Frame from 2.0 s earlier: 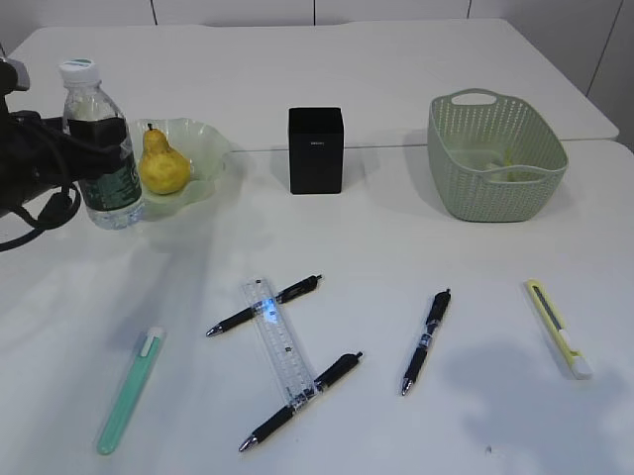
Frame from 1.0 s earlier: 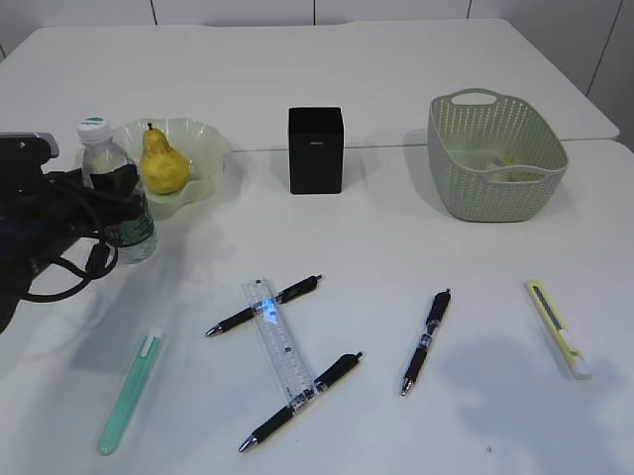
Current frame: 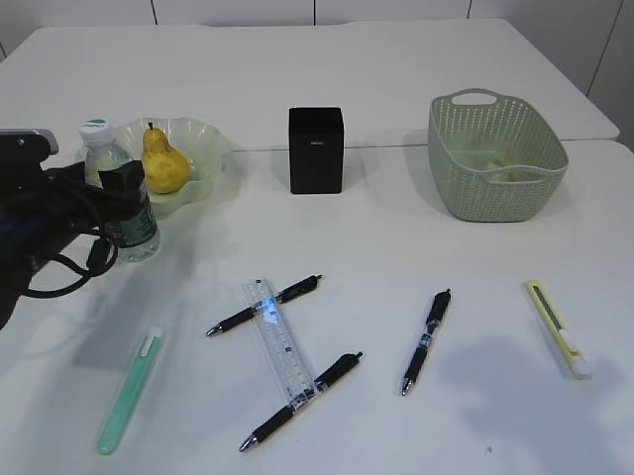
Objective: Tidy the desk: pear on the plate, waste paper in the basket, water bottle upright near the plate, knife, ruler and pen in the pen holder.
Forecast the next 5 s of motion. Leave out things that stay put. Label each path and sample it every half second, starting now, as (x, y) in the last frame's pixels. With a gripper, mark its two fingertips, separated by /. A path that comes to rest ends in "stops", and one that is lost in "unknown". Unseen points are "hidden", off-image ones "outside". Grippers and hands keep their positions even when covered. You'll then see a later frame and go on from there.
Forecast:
robot's left gripper: (102, 170)/(141, 169) (100, 153)/(140, 152) (82, 113)/(127, 114) (25, 43)/(78, 48) outside outside outside/(7, 207) (18, 294)/(69, 307) (94, 319)/(139, 326) (114, 344)/(157, 348) (123, 343)/(164, 347)

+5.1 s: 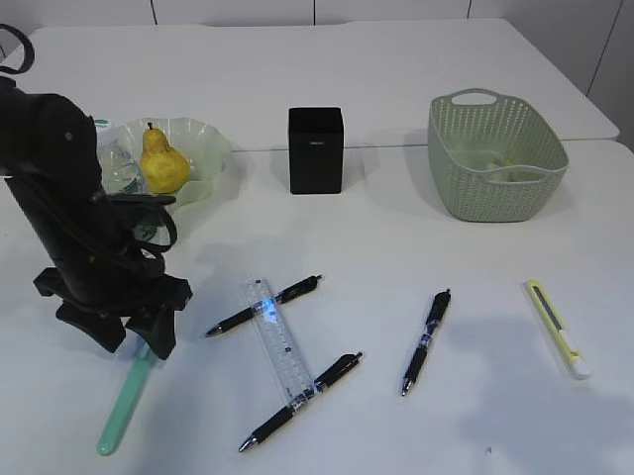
green utility knife: (131, 391) (131, 391) (131, 391) (127, 391) (110, 390) (116, 369) (165, 254) (217, 128) (281, 73) (311, 66) (312, 73)
robot's left gripper: (123, 346)/(165, 350) (125, 361)/(165, 366) (128, 363)/(163, 368) (128, 363)/(158, 368) (128, 365)/(140, 369) (124, 363)/(134, 366) (178, 227)/(188, 228) (224, 95)/(233, 95) (280, 41)/(288, 40) (309, 42)/(318, 42) (311, 51)/(319, 51)
robot's right gripper: outside outside outside outside outside outside outside outside (621, 189)/outside outside outside

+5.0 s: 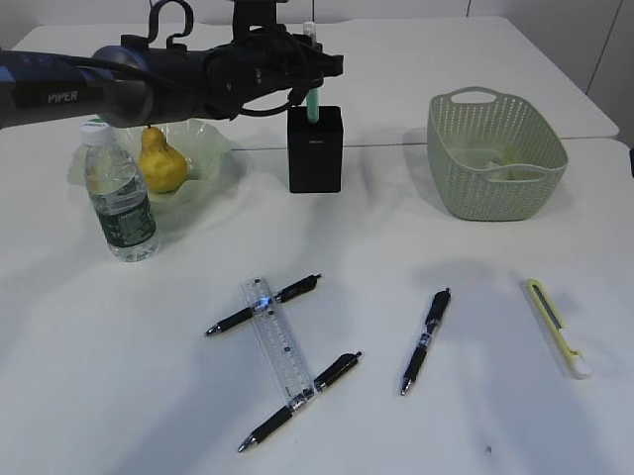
green utility knife: (312, 73) (312, 75) (311, 83) (310, 108) (311, 108) (317, 141) (322, 143) stops
robot's left gripper: (311, 51)/(319, 51) (311, 51)/(319, 52) (312, 58)/(320, 58) (311, 80)/(319, 81) (311, 80)/(320, 81) (302, 81)/(323, 83) (299, 60)/(321, 62) (270, 7)/(294, 7) outside outside outside
robot's right gripper: outside (632, 163)/outside (620, 176)/outside (616, 173)/outside (616, 172)/outside (614, 171)/outside (611, 171)/outside (614, 199)/outside (606, 222)/outside (589, 282)/outside (567, 239)/(621, 236)

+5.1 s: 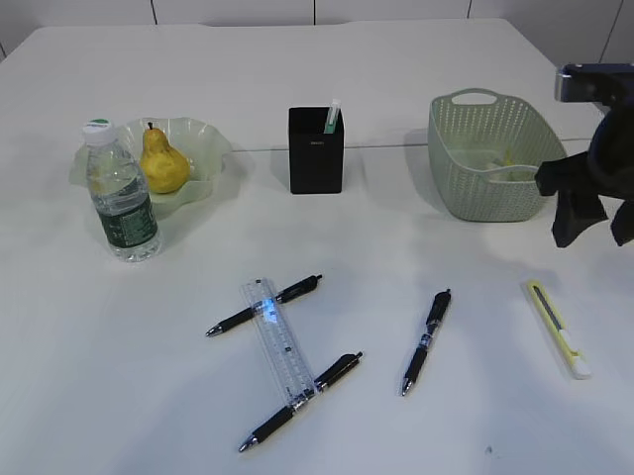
robot's right gripper: (560, 241)/(613, 238) (533, 255)/(582, 252) (531, 276)/(578, 273) (534, 281)/(582, 278) (539, 287)/(588, 283) (543, 292)/(593, 289) (542, 296)/(591, 293) (531, 284)/(578, 281) (529, 311)/(574, 307) (532, 317)/(577, 313) (532, 322)/(577, 320)

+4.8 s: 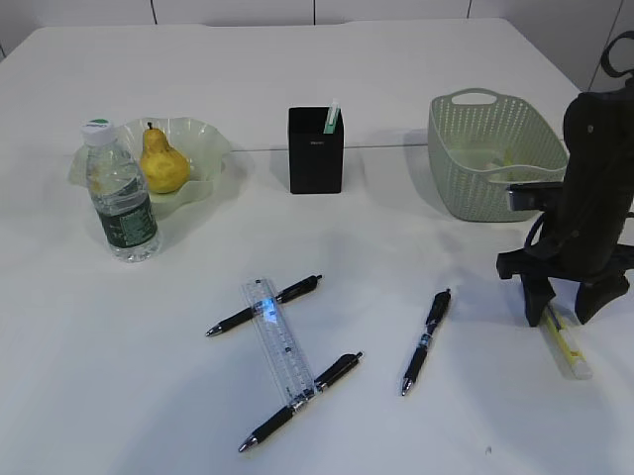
yellow utility knife: (558, 329) (558, 329) (555, 327) (516, 287) (438, 233) (361, 139) (341, 95) (329, 59) (323, 41) stops
robot's left gripper: outside outside outside outside outside outside outside outside/(119, 1) (133, 8)/(153, 20) (168, 38)/(185, 46) (195, 76)/(211, 86)
robot's right gripper: (535, 320)/(580, 318) (534, 321)/(571, 319) (549, 324)/(561, 323) (509, 286)/(521, 287) (429, 222)/(438, 227) (354, 129)/(359, 141) (326, 50)/(327, 65) (325, 45)/(325, 59) stops

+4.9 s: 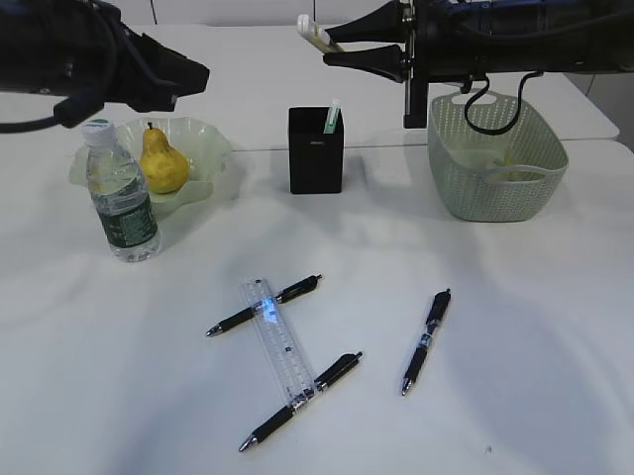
yellow utility knife: (323, 41) (323, 41) (324, 30) (324, 16) (325, 3) (324, 13) (323, 20) (324, 23) (323, 27) (321, 37) (316, 52)
robot's left gripper: (188, 65)/(205, 74) (242, 91)/(254, 106) (261, 106)/(271, 122) (281, 80)/(288, 104) (283, 46)/(290, 73) (283, 46)/(290, 73) (283, 46)/(290, 73) (283, 46)/(290, 73) (282, 46)/(290, 73) (275, 47)/(280, 76) (279, 26)/(285, 55)
robot's right gripper: (325, 43)/(325, 58) (325, 42)/(325, 57) (325, 42)/(325, 57) (325, 41)/(325, 56) (328, 6)/(326, 22) (329, 13)/(327, 28) (329, 24)/(328, 39) (327, 19)/(327, 34) (328, 18)/(326, 33) (325, 54)/(325, 69) (319, 59)/(320, 74)

